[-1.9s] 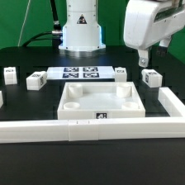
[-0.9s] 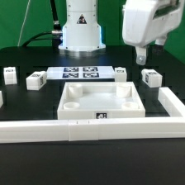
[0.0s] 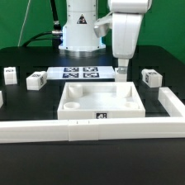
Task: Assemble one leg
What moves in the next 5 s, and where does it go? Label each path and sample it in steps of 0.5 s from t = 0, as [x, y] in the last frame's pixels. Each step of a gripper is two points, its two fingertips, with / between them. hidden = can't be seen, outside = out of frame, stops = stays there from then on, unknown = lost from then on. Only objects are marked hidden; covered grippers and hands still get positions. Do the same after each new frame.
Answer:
white square tabletop: [101, 100] [101, 100] [101, 100] [101, 100] [101, 100] [99, 101] [99, 101] [109, 102] [118, 104] [125, 105] [127, 105]
gripper: [124, 71]/[126, 63] [108, 78]/[108, 68] [105, 85]/[105, 74] [104, 96]/[104, 84] [104, 94]/[104, 88] [104, 91]/[104, 90] [104, 91]/[104, 90] [112, 93]/[112, 92] [120, 95]/[120, 94] [126, 95]/[125, 94] [125, 95]/[125, 94]

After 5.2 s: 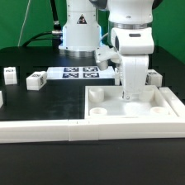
gripper: [127, 98]/[124, 91] [127, 101]/[123, 88] [128, 92]/[124, 81] [128, 78]/[126, 68] [123, 77]/[137, 69] [137, 72]/[162, 69] [144, 71]/[171, 69] [145, 72]/[170, 70] [142, 74]/[166, 72] [140, 76]/[164, 76] [144, 77]/[160, 76]

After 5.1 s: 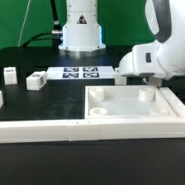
white table leg with tags: [152, 78] [152, 78] [156, 69] [161, 61] [165, 53] [165, 54] [163, 56] [158, 60] [154, 64] [154, 72] [160, 85]
gripper: [145, 77]/[160, 76] [147, 76]/[157, 76] [147, 63]/[158, 63] [149, 64]/[160, 63] [156, 52]/[168, 51] [159, 55]/[171, 53] [160, 54]/[172, 52] [155, 57]/[168, 55] [142, 63]/[155, 62] [144, 71]/[157, 70] [149, 84]/[163, 82]

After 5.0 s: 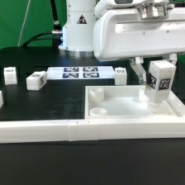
white square tabletop: [128, 105] [129, 105] [130, 105] stops
white table leg with tags: [160, 85] [162, 87] [164, 89] [166, 91] stops
gripper: [149, 84]/[163, 82] [156, 86]/[170, 84] [158, 90]/[172, 88] [154, 90]/[176, 87] [150, 91]/[180, 87] [145, 81]/[176, 78] [147, 84]/[177, 78] [143, 82]/[174, 75] [142, 79]/[174, 72] [149, 88]/[181, 80] [150, 89]/[177, 82]

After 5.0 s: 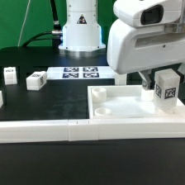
gripper: [150, 89]/[177, 82] [156, 87]/[171, 84] [159, 86]/[177, 86] [161, 84]/[177, 88] [164, 83]/[177, 89] [158, 80]/[183, 93] [152, 83]/outside [150, 89]/outside [153, 91]/[180, 83] [159, 89]/[173, 85] [158, 87]/[174, 86]

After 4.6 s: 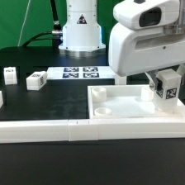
gripper: [159, 89]/[173, 85] [157, 87]/[174, 86] [158, 85]/[174, 88] [161, 83]/[174, 89] [152, 82]/[183, 91] [151, 86]/outside [154, 85]/outside [151, 85]/[179, 79] [158, 83]/[173, 81] [158, 82]/[175, 82] [159, 81]/[173, 85]

